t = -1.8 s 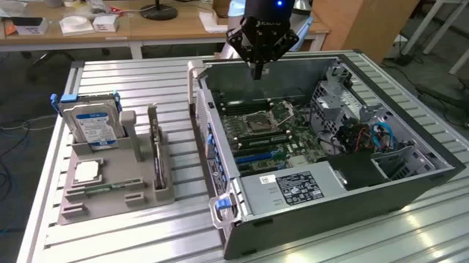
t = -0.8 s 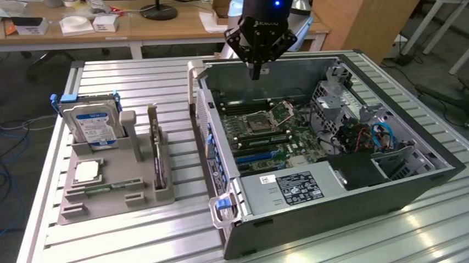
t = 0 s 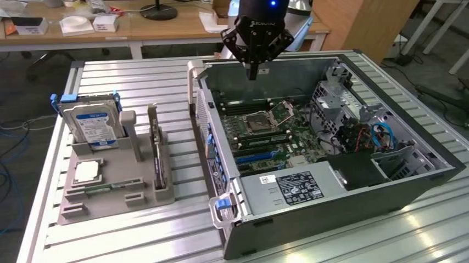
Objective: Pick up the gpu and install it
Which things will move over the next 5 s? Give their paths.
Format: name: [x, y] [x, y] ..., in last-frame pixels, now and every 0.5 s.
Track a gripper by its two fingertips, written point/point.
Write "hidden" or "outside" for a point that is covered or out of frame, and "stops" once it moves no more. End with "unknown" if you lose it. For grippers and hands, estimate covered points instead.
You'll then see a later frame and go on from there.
gripper: [250, 79]/[250, 79] [248, 79]/[248, 79] [246, 79]/[245, 79] [243, 80]/[243, 80] [241, 80]/[241, 80] [239, 80]/[238, 80] [236, 80]/[236, 80] [234, 81]/[234, 81] [231, 81]/[231, 81] stops

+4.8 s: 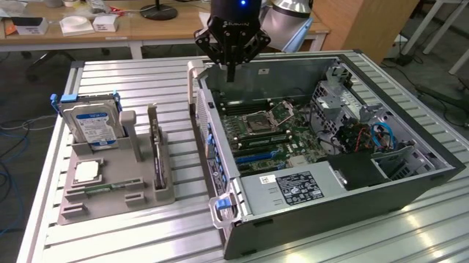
gripper: [229, 81]/[229, 81] [227, 81]/[227, 81] [225, 81]/[225, 81] [223, 82]/[223, 82] [222, 82]/[221, 82] [220, 82]/[220, 82] [218, 82]/[218, 82] [216, 82]/[216, 82] [214, 82]/[214, 82] [212, 83]/[212, 83] [210, 83]/[210, 83]

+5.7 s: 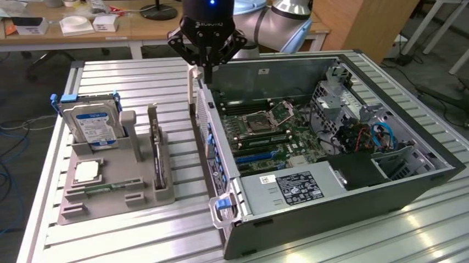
gripper: [207, 83]/[207, 83] [205, 83]/[205, 83] [203, 83]/[203, 83] [201, 83]/[201, 84] [199, 84]/[199, 84] [197, 84]/[197, 84] [195, 84]/[195, 84] [193, 84]/[193, 84] [191, 84]/[190, 84] [188, 85]/[188, 85] [186, 85]/[186, 85]

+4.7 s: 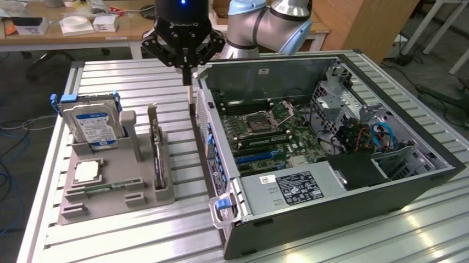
gripper: [187, 85]/[187, 85] [185, 85]/[184, 85] [181, 85]/[181, 85] [177, 86]/[176, 86] [172, 86]/[172, 86] [168, 87]/[168, 87] [163, 87]/[163, 87] [159, 88]/[159, 88] [154, 88]/[154, 88] [149, 89]/[149, 89] [145, 89]/[145, 89]

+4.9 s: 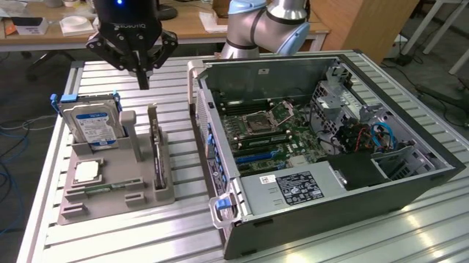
gripper: [146, 89]/[146, 89] [142, 89]/[142, 89] [142, 89]/[142, 89] [142, 89]/[142, 89] [143, 90]/[142, 90] [148, 89]/[137, 90] [153, 89]/[131, 90] [152, 89]/[129, 91] [151, 91]/[128, 93] [151, 93]/[127, 95] [151, 96]/[127, 98]

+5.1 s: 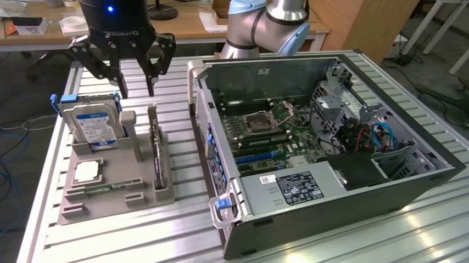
gripper: [151, 96]/[127, 98] [151, 98]/[127, 100] [151, 100]/[128, 102] [151, 101]/[128, 103] [151, 102]/[128, 104] [152, 103]/[128, 105] [152, 104]/[128, 107] [152, 106]/[128, 108] stops

